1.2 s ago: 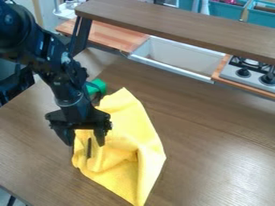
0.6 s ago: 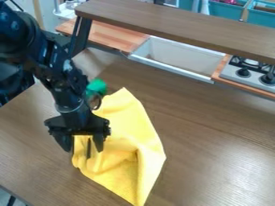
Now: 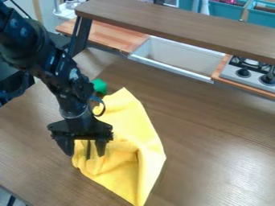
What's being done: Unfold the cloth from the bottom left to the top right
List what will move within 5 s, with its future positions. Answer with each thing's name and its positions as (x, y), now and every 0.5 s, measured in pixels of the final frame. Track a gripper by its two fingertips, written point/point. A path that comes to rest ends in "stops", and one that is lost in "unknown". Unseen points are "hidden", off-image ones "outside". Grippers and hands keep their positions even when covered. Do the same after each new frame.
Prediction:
yellow cloth: (121, 146) (121, 146) (121, 146) (121, 146) (121, 147) (122, 147) (122, 147) (122, 147) (125, 149) (131, 145) (144, 142)
black robot gripper: (70, 155)/(101, 156) (63, 156)/(96, 156) (58, 157)/(90, 157) (63, 158)/(96, 160) (72, 160)/(104, 163) (81, 161)/(108, 164) (88, 160)/(103, 163) (96, 146)/(104, 148) (118, 127)/(125, 129) (156, 117)/(163, 120) (190, 114)/(198, 117)

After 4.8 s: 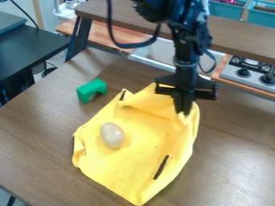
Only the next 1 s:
yellow cloth: (137, 141) (152, 143) (162, 144)
white egg: (112, 135) (122, 134) (131, 133)
black robot gripper: (179, 113)/(186, 115) (204, 118)/(212, 121) (219, 130)/(227, 133)

